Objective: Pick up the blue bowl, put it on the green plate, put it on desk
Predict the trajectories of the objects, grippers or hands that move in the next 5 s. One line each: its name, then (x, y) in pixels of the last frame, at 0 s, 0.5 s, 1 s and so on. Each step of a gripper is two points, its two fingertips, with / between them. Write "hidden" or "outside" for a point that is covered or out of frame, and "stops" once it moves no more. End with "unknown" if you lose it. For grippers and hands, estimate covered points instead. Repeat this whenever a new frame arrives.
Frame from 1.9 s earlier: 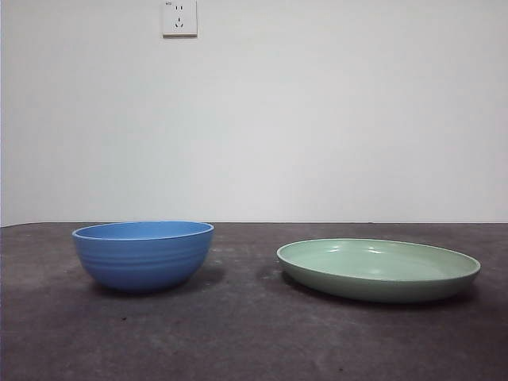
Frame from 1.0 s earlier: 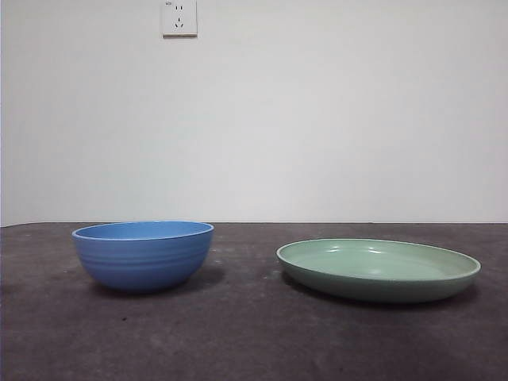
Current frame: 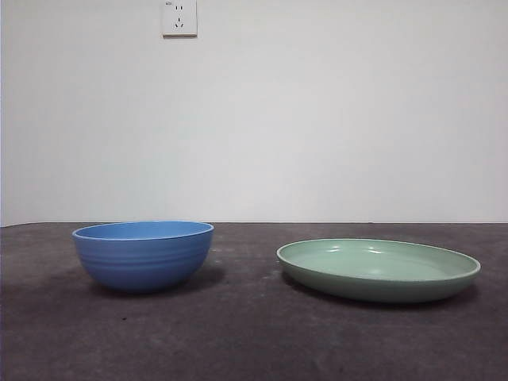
blue bowl: (143, 256) (143, 256) (143, 256) (143, 256) (143, 256) (143, 256) (143, 256) (143, 256) (137, 255) (198, 181) (284, 136)
left gripper: outside (0, 79)/(6, 29) (0, 62)/(19, 10) (0, 71)/(29, 20) (17, 119)/(79, 71) (51, 169)/(114, 151) (59, 241)/(121, 230) (78, 255)/(99, 250) (79, 245)/(89, 245) (140, 173)/(149, 172) (224, 139)/(232, 136)

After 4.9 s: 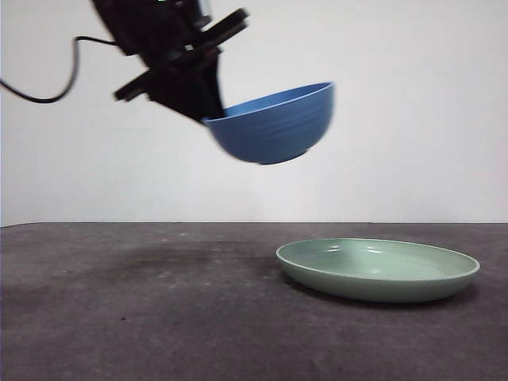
blue bowl: (271, 124) (334, 185) (363, 228) (368, 243) (371, 247) stops
left gripper: (211, 127)/(220, 124) (272, 185)/(281, 184) (302, 224)/(311, 224) (301, 238)/(320, 233) (294, 208)/(323, 199) (275, 109)/(304, 96) (200, 13)/(227, 4) (154, 40)/(178, 11) (125, 59)/(146, 13) (128, 52)/(148, 3) (128, 52)/(148, 3)

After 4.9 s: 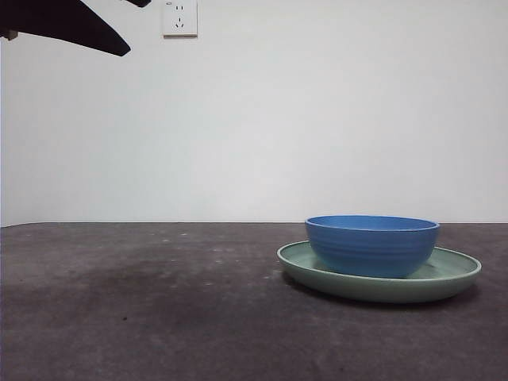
blue bowl: (371, 247) (371, 247) (371, 247) (370, 244) (350, 222) (285, 180) (219, 224) (220, 245) stops
green plate: (379, 270) (379, 270) (379, 270) (378, 268) (359, 248) (290, 204) (221, 249) (221, 269) stops
right gripper: outside outside (448, 244)/(487, 259) (449, 261)/(465, 263) (431, 232)/(442, 233) (365, 194)/(375, 192) (300, 237)/(310, 237) (295, 254)/(316, 264) (325, 144)/(352, 160) (358, 38)/(386, 57) (376, 13)/(402, 42)

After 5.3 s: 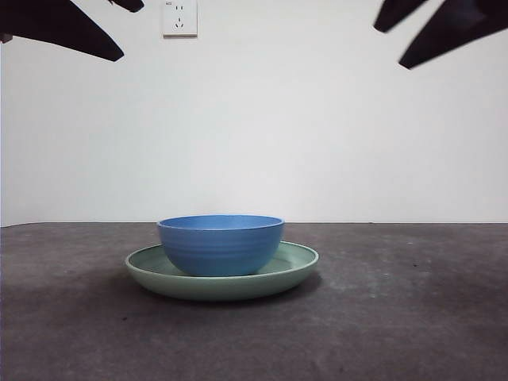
left gripper: (121, 57)/(141, 8) (121, 55)/(139, 10) (125, 44)/(134, 23) (127, 38)/(132, 29) (127, 38)/(132, 29) outside outside outside outside outside outside
right gripper: (379, 29)/(404, 66) (363, 18)/(386, 53) (370, 27)/(381, 44) (368, 29)/(375, 37) stops

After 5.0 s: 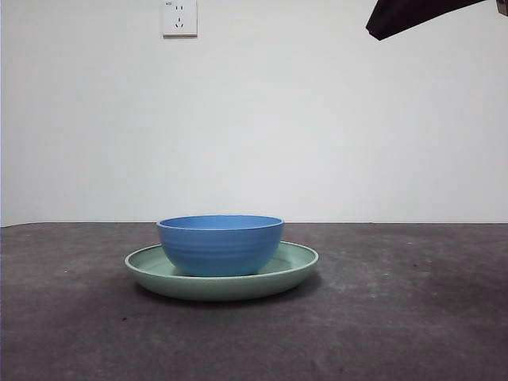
right gripper: (368, 29)/(375, 37) (369, 28)/(375, 37) (393, 0)/(399, 8) outside outside outside outside outside outside outside outside

